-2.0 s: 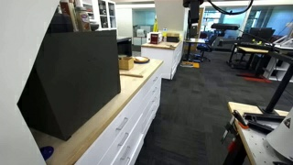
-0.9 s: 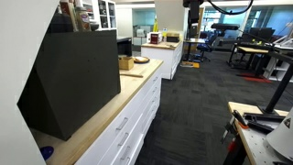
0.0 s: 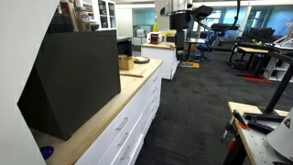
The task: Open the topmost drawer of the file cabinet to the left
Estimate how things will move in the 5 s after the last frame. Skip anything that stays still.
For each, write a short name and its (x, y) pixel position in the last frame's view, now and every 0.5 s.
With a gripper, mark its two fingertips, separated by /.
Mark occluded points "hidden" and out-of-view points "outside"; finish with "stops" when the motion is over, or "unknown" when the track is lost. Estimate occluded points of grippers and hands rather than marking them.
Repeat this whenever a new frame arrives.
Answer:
gripper: (178, 57)/(179, 61) (174, 69)/(176, 74) (174, 70)/(177, 75) (170, 85)/(176, 92) (159, 97)/(167, 106) (154, 100)/(165, 109) (153, 100)/(165, 109) (151, 101)/(162, 111) (146, 106)/(157, 117) (136, 111)/(148, 122) (136, 111)/(147, 122)

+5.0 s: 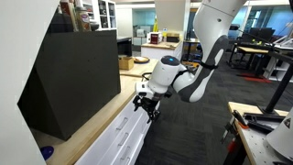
gripper: (136, 111)/(147, 122) (135, 106)/(146, 116) (136, 108)/(147, 118) (135, 113)/(147, 122) (130, 112)/(142, 121) (125, 115)/(137, 123) (124, 117)/(136, 126) (125, 120)/(136, 129) (122, 121)/(133, 129) (123, 122)/(134, 130) (123, 124)/(132, 131)

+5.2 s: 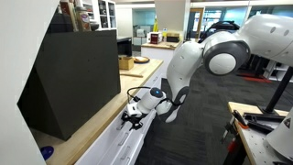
gripper: (123, 124)/(130, 129) (121, 126)/(123, 127) (121, 126)/(123, 127) (122, 126)/(123, 127) (123, 127)/(124, 127) (124, 127)/(125, 128) (124, 127)/(125, 128) (124, 127)/(126, 128) (124, 127)/(126, 128) (125, 126)/(126, 127) (128, 113)/(135, 118)

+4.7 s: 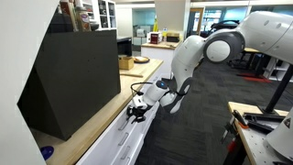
gripper: (128, 120)/(132, 123) (128, 106)/(137, 112) (137, 102)/(147, 110) (145, 106)/(157, 114) (148, 107)/(160, 115) (145, 108)/(157, 116) (141, 113)/(153, 120) (136, 117)/(148, 124) (132, 120)/(144, 127) (127, 121)/(139, 128) (126, 122)/(138, 129)

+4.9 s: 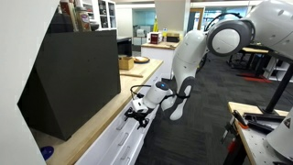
gripper: (126, 121)/(137, 128) (125, 123)/(136, 130) (123, 124)/(132, 130) (122, 124)/(126, 127) (123, 125)/(124, 125) (123, 125)/(124, 125) (125, 125)/(126, 126) stops

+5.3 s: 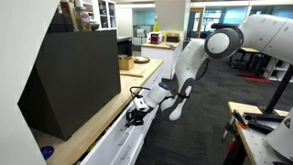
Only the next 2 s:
white drawer with metal handle: (117, 131) (119, 132) (124, 133) stops
gripper: (127, 126)/(128, 126) (131, 127)/(133, 128) (144, 126)/(147, 127) (151, 101)/(159, 104) (156, 85)/(167, 91)

